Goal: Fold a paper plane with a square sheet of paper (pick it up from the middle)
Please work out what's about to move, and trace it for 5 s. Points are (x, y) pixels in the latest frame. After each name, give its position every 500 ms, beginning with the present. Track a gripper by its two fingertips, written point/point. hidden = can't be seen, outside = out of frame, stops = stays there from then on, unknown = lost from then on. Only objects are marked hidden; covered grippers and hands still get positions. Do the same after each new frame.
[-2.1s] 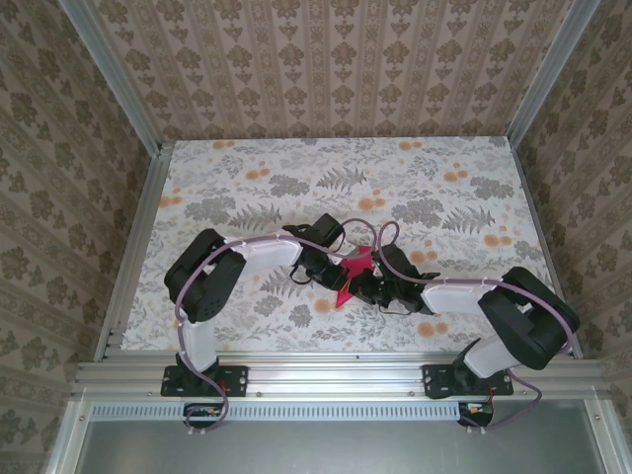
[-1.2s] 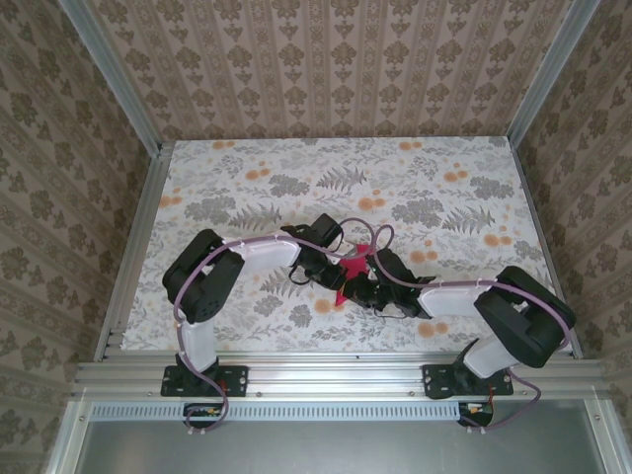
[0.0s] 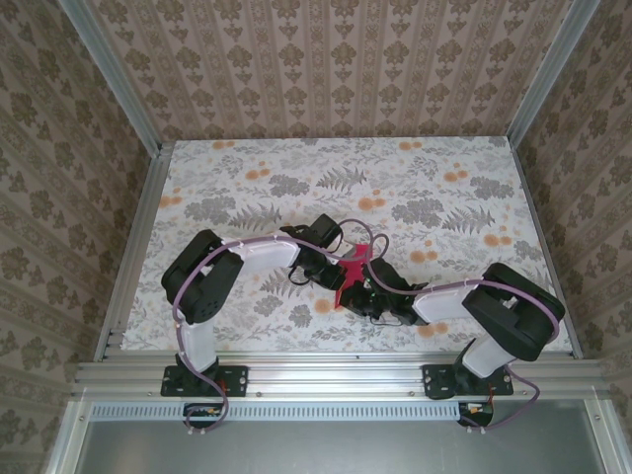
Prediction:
robot's left gripper: (343, 284)/(343, 284) (342, 284)/(342, 285) (341, 284)/(341, 285) (340, 285)/(340, 285) (339, 285)/(339, 285) (339, 284)/(339, 284) (337, 284)/(337, 284) (337, 284)/(337, 285) (337, 284)/(337, 285) (331, 284)/(335, 286) (337, 268)/(339, 269)
robot's right gripper: (338, 300)/(340, 301) (338, 302)/(339, 303) (331, 302)/(332, 303) (331, 301)/(332, 301) (337, 292)/(338, 293) (351, 282)/(352, 283) (352, 278)/(353, 279) (355, 277)/(356, 278) (360, 273)/(362, 273) (363, 268)/(366, 269) (371, 274)/(376, 276)

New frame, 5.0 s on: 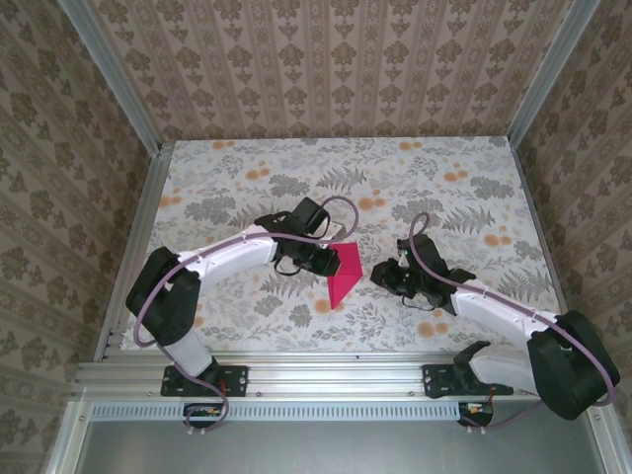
robot's left gripper: (337, 268)/(339, 269) (341, 278)/(341, 278) (334, 283)/(335, 283) (334, 283)/(334, 283) (334, 283)/(334, 283) (334, 283)/(334, 283) (331, 281)/(332, 281) (330, 280)/(338, 284) (326, 300)/(338, 309) (317, 289)/(327, 296) (305, 282)/(319, 290)
robot's right gripper: (371, 274)/(376, 276) (362, 279)/(368, 282) (354, 274)/(362, 278) (353, 270)/(362, 275) (355, 269)/(363, 275) (350, 267)/(356, 272) (346, 272)/(349, 274) (347, 278)/(348, 278) (348, 281)/(348, 281) (345, 287)/(346, 287) (343, 288)/(344, 289)

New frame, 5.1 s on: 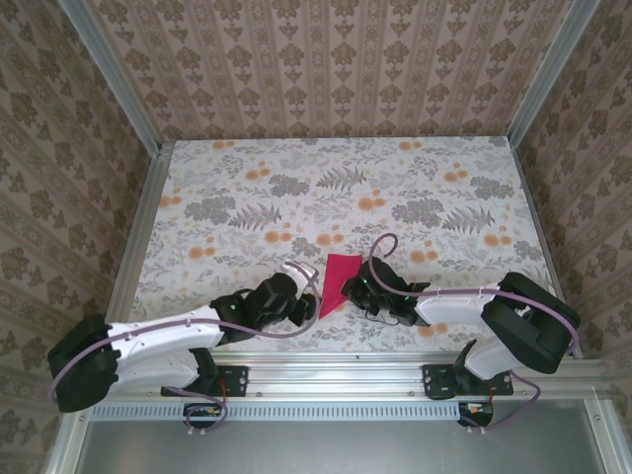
robot's left gripper: (308, 286)/(321, 295) (326, 296)/(338, 307) (333, 295)/(342, 305) (338, 298)/(341, 300) (337, 298)/(338, 299) (328, 295)/(339, 306) (328, 293)/(339, 303) (328, 293)/(338, 302) (326, 292)/(336, 301) (329, 296)/(331, 298) (325, 292)/(336, 302)

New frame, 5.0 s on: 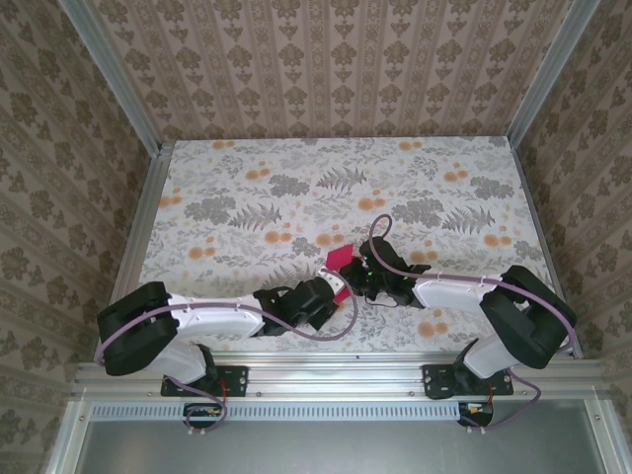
robot's left gripper: (325, 292)/(336, 302) (327, 290)/(335, 297) (330, 294)/(331, 294) (323, 295)/(323, 295) (324, 291)/(325, 291) (326, 291)/(326, 291) (323, 292)/(328, 294) (323, 295)/(328, 298) (319, 293)/(324, 297) stops

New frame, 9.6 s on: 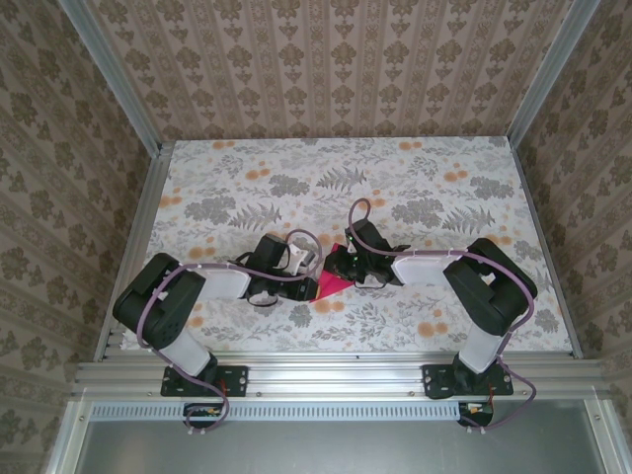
robot's left gripper: (318, 290)/(321, 291) (319, 293)/(319, 293) (321, 291)/(322, 291) (320, 292)/(321, 292) (318, 291)/(318, 291) (317, 290)/(317, 290) (316, 290)/(316, 290) (306, 283)/(311, 283) (321, 283)/(322, 283) (317, 287)/(317, 287) (315, 291)/(315, 291)

